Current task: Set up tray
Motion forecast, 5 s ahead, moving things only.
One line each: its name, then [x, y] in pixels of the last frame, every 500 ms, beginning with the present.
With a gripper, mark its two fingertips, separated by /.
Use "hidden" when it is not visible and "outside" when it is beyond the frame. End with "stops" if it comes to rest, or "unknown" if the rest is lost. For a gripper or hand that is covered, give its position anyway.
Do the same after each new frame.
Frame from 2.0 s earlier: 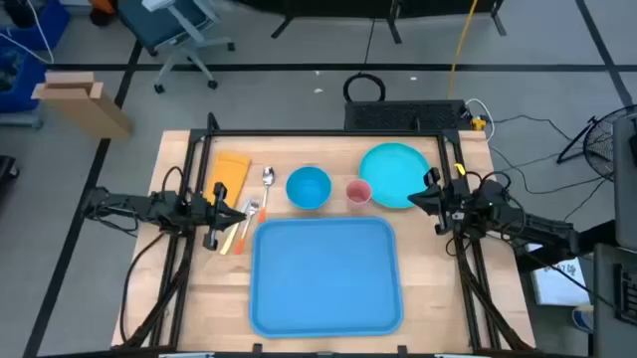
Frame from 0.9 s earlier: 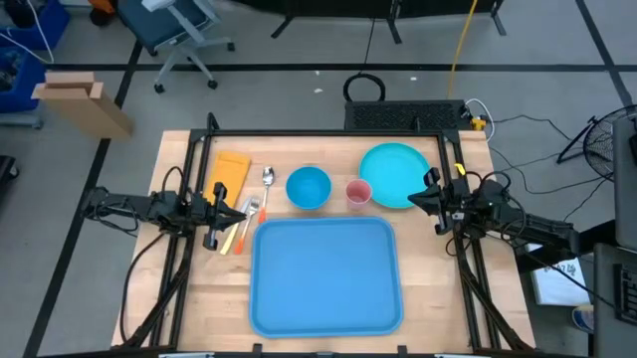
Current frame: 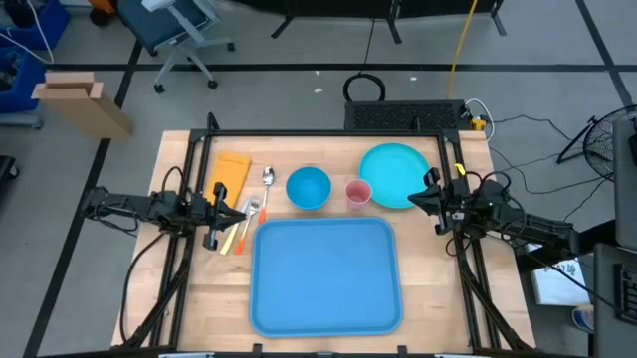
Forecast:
robot's right gripper: [406, 198]/[406, 198] [406, 198]/[406, 198] [406, 198]/[406, 198] [406, 198]/[406, 198] [406, 198]/[406, 198] [410, 172]/[410, 171] [410, 154]/[420, 148] [412, 160]/[430, 153] [416, 161]/[432, 156] [413, 163]/[429, 157] [417, 166]/[426, 162]

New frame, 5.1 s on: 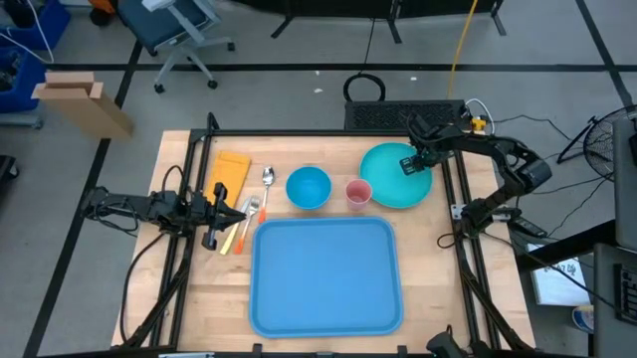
teal plate: [395, 175] [394, 160] [392, 144] [387, 137] [371, 166] [367, 208] [363, 249] [359, 282] [359, 281] [355, 277] [355, 277]
robot's right gripper: [418, 165]/[425, 163] [420, 163]/[420, 163] [424, 136]/[424, 136] [427, 118]/[427, 118] [400, 143]/[400, 143] [376, 205]/[376, 205] [367, 234]/[367, 234] [369, 239]/[369, 239] [369, 239]/[370, 235] [367, 236]/[369, 229] [369, 222]/[369, 222]

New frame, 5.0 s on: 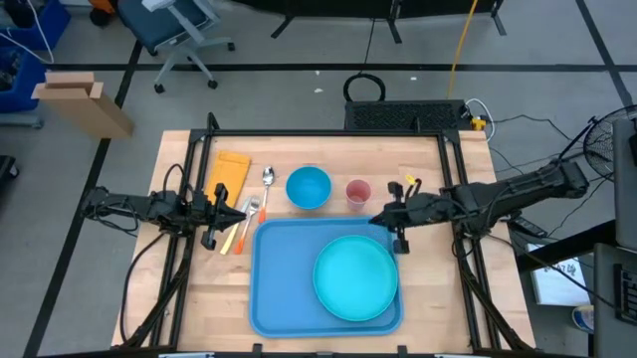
robot's left gripper: [246, 216]/[246, 218] [246, 216]/[246, 218] [246, 216]/[246, 218] [246, 216]/[245, 218] [243, 202]/[243, 205] [277, 190]/[278, 192] [313, 200]/[311, 223] [311, 193]/[310, 218] [309, 191]/[309, 213] [310, 202]/[310, 204] [306, 200]/[306, 200]
robot's right gripper: [369, 222]/[369, 222] [369, 222]/[369, 222] [374, 213]/[374, 213] [391, 208]/[391, 208] stops

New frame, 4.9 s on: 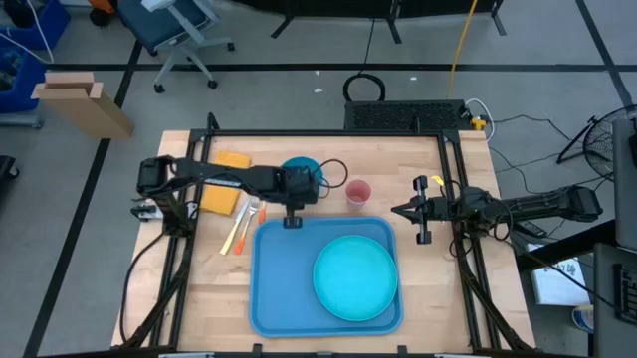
blue bowl: [301, 179] [324, 203] [344, 246] [354, 270] [357, 278] [358, 280] stops
robot's left gripper: [304, 199]/[304, 200] [327, 233]/[327, 233] [347, 274]/[347, 275] [349, 290]/[349, 290] [350, 302]/[350, 303] [352, 301]/[347, 311] [326, 272]/[319, 287] [309, 258]/[309, 259] [347, 222]/[347, 222] [361, 199]/[361, 199] [302, 200]/[302, 200]

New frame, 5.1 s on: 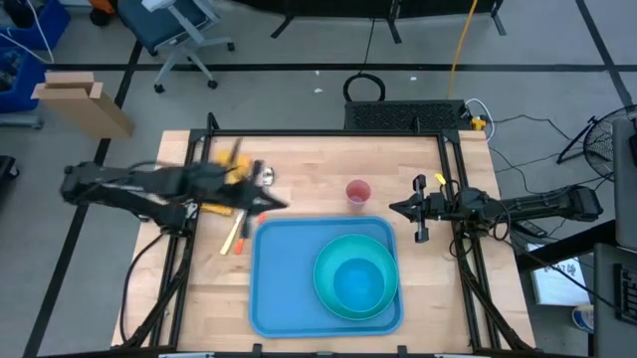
robot's left gripper: [287, 205]/[287, 205] [255, 217]/[255, 217] [257, 223]/[257, 224] [257, 223]/[257, 224] [257, 224]/[257, 226] [257, 226]/[256, 229] [257, 225]/[256, 229] [257, 225]/[256, 229] stops
robot's right gripper: [389, 208]/[389, 208] [389, 207]/[389, 207] [386, 206]/[386, 206] [360, 188]/[360, 188] [357, 201]/[355, 186] [362, 207]/[357, 192] [362, 211]/[358, 200] [356, 195]/[356, 195] [328, 212]/[328, 212] [312, 252]/[312, 252] [306, 258]/[306, 258]

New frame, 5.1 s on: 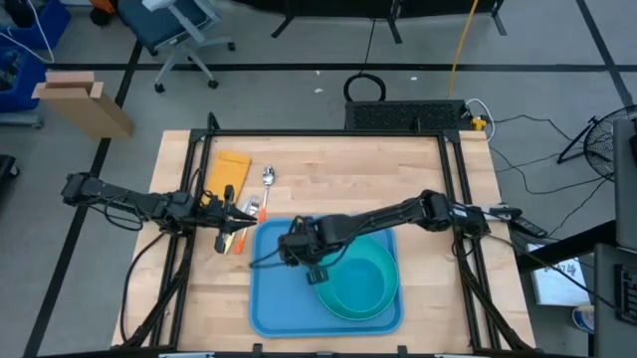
robot's left gripper: [258, 220]/[257, 224] [258, 220]/[257, 224] [258, 221]/[257, 224] [257, 222]/[257, 225] [257, 223]/[257, 227] [257, 225]/[256, 228] [257, 226]/[256, 229] [257, 226]/[256, 229] [257, 223]/[257, 226] [244, 174]/[246, 176] [249, 142]/[251, 144]
robot's right gripper: [303, 255]/[303, 255] [308, 256]/[308, 256] [309, 262]/[309, 262] [308, 267]/[307, 261] [304, 268]/[302, 257] [305, 261]/[303, 247] [339, 240]/[338, 236] [387, 229]/[387, 229] [402, 215]/[402, 215] [398, 213]/[398, 213] [397, 208]/[397, 208]

